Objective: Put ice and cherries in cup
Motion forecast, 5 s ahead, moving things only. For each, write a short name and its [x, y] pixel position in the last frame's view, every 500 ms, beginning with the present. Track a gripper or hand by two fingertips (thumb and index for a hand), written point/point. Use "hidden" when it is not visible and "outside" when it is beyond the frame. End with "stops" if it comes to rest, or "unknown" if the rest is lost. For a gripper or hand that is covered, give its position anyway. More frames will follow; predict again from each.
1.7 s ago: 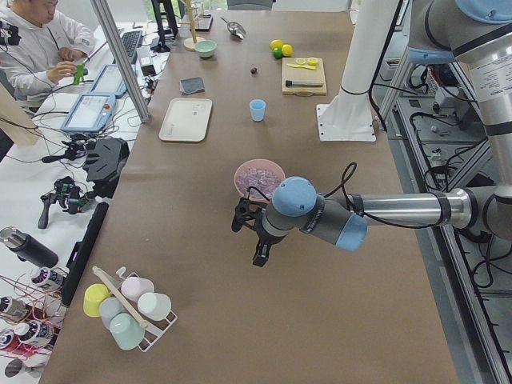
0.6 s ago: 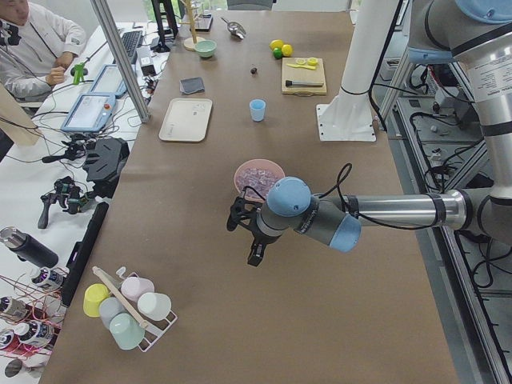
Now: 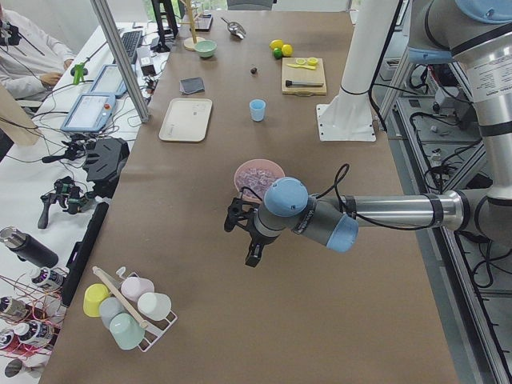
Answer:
robot's left gripper: [249, 259]/[257, 232] [247, 246]/[252, 219] [244, 218]/[252, 194] [255, 197]/[258, 175] [265, 190]/[265, 169] [275, 191]/[276, 174] [275, 190]/[279, 177] [269, 191]/[274, 180] stops
robot's right gripper: [274, 4]/outside [277, 6]/[271, 1] [278, 7]/[272, 2] [280, 8]/[274, 4] [280, 8]/[275, 5] stops

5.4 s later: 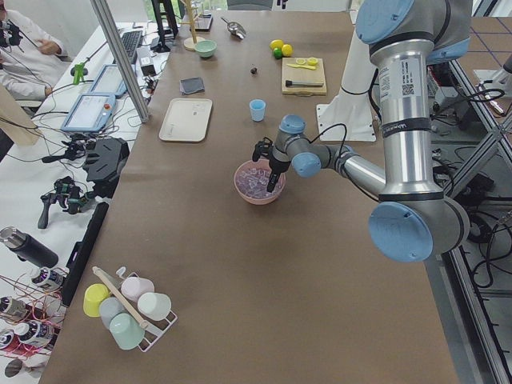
clear ice cube: [269, 193] [269, 193] [269, 193] [269, 189] [268, 181] [265, 159] [259, 129] [255, 110] [254, 100] hidden hidden
hand on the right: [42, 41]/[37, 46] [28, 30]/[22, 30] [13, 18]/[8, 14] [7, 13]/[2, 6] [9, 13]/[3, 7] [12, 13]/[7, 7] [17, 13]/[13, 5] stops
robot's left gripper: [269, 192]/[273, 183] [269, 192]/[273, 183] [270, 192]/[272, 185] [270, 192]/[272, 187] [269, 185]/[271, 180] [267, 165]/[268, 160] [258, 125]/[259, 121] [255, 104]/[256, 99] stops
robot's right gripper: [283, 10]/[278, 7] [283, 10]/[278, 7] [283, 10]/[279, 7] [284, 10]/[279, 7] [283, 10]/[279, 7] [280, 10]/[275, 6] [275, 10]/[269, 8] [270, 14]/[264, 11] [271, 16]/[264, 14] stops

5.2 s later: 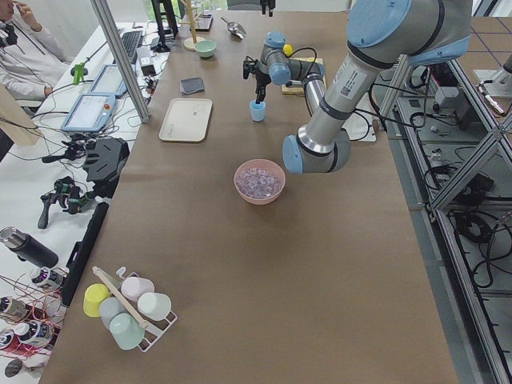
hand on the right: [20, 12]/[14, 3] [16, 9]/[11, 2] [13, 7]/[8, 1] stops
robot's left gripper: [257, 104]/[257, 95] [255, 115]/[258, 104] [254, 139]/[261, 129] [253, 169]/[263, 158] [248, 180]/[258, 169] [251, 180]/[261, 170] [256, 179]/[266, 170] [257, 183]/[266, 175] [259, 183]/[266, 176] [261, 183]/[267, 176] [263, 181]/[266, 178]

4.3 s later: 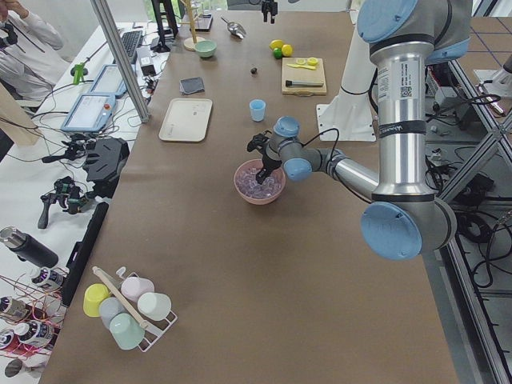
clear ice cube: [259, 182] [261, 177] [262, 173] [261, 154] [258, 126] [258, 109] [258, 103] [258, 101] [258, 99] hidden hidden
hand on the left: [3, 7]/[2, 2] [5, 8]/[3, 2] [6, 8]/[4, 2] [7, 10]/[5, 3] [6, 10]/[4, 4] [5, 10]/[3, 3] [20, 22]/[21, 19] [43, 40]/[47, 41] [62, 55]/[68, 59] stops
hand on the right: [10, 6]/[5, 1] [11, 6]/[6, 1] [11, 7]/[7, 1] [12, 8]/[9, 1] [12, 8]/[9, 1] [10, 6]/[6, 1] [25, 19]/[22, 18] [48, 39]/[45, 42] [66, 55]/[64, 62] stops
robot's left gripper: [260, 183]/[267, 176] [262, 182]/[266, 178] [264, 177]/[268, 173] [263, 156]/[267, 152] [260, 121]/[262, 116] [260, 106]/[261, 102] [261, 102]/[261, 98] [259, 100]/[260, 96] [257, 100]/[258, 97] [257, 102]/[259, 92] [251, 113]/[255, 102]

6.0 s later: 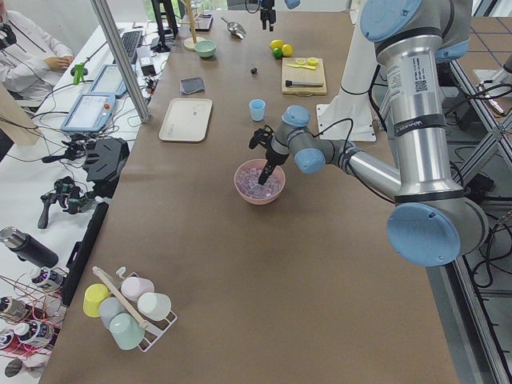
robot's left gripper: [260, 182]/[268, 170] [263, 195]/[271, 184] [262, 189]/[271, 183] [268, 188]/[278, 182] [267, 192]/[276, 188] [266, 196]/[274, 192] [263, 197]/[270, 193] stops

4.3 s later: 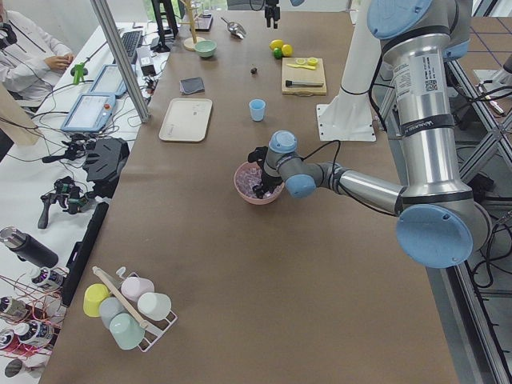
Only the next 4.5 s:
clear ice cube: [263, 195] [263, 195] hidden hidden hidden hidden hidden [264, 144] [262, 120] [260, 97]
robot's left gripper: [260, 198]/[270, 193] [261, 198]/[271, 192] [262, 199]/[271, 193] [263, 199]/[272, 194] [266, 199]/[272, 195] [267, 194]/[271, 191] [268, 177]/[272, 175] [262, 136]/[265, 132] [265, 105]/[267, 102] [258, 92]/[259, 89]

